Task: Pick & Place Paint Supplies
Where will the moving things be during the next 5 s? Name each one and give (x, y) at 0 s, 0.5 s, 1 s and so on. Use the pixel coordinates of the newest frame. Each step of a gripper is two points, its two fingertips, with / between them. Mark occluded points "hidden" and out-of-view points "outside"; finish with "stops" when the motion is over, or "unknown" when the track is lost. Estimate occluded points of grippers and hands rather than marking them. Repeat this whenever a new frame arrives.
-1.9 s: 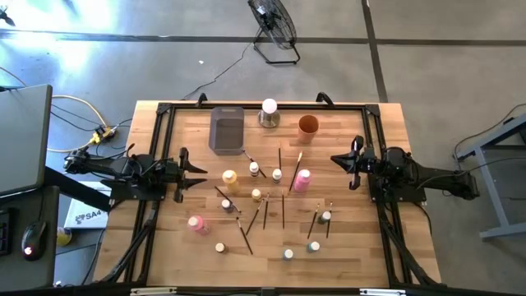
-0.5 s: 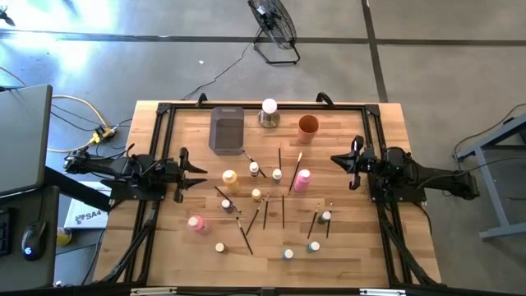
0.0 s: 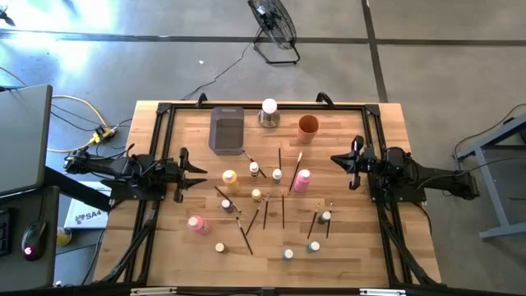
robot's left gripper: (208, 174)/(208, 180) (208, 174)/(208, 180) (208, 174)/(208, 180) (208, 174)/(208, 180) (208, 174)/(208, 180) (208, 174)/(208, 180) (208, 173)/(207, 180) (209, 171)/(209, 178) (213, 166)/(213, 178) (219, 167)/(220, 178) (230, 172)/(231, 183)

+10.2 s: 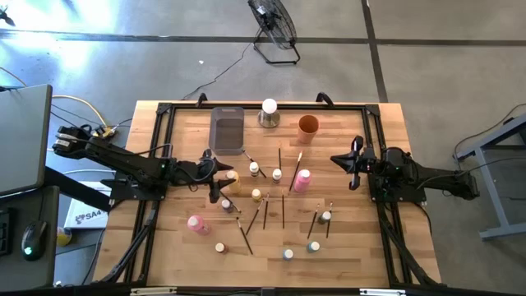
yellow paint bottle: (233, 182) (234, 183) (234, 183) (234, 183) (232, 172) (228, 145) (224, 121) (218, 114) (222, 116) stops
robot's left gripper: (234, 169)/(236, 180) (236, 171)/(239, 181) (237, 174)/(238, 180) (237, 174)/(239, 180) (236, 170)/(237, 177) (230, 133)/(233, 140) (224, 104)/(228, 109) (214, 100)/(218, 104) (221, 103)/(225, 107) stops

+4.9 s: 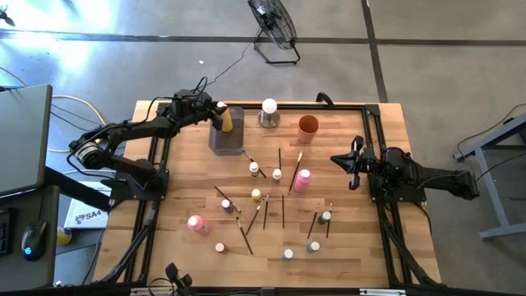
robot's left gripper: (224, 104)/(227, 108) (223, 103)/(230, 109) (227, 93)/(234, 101) (231, 88)/(236, 96) (232, 96)/(237, 103) (225, 97)/(229, 107) (207, 109)/(209, 121) (198, 152)/(192, 165) (198, 149)/(194, 161) (206, 157)/(202, 170) (208, 166)/(204, 179)

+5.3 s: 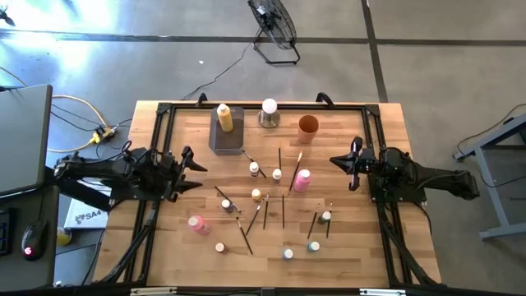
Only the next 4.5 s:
robot's left gripper: (208, 173)/(204, 186) (203, 195)/(194, 208) (200, 205)/(190, 217) (199, 206)/(188, 218) (198, 209)/(187, 220) (201, 213)/(189, 224) (200, 217)/(188, 227) (201, 219)/(189, 229) (202, 222)/(190, 232) (203, 223)/(191, 233)

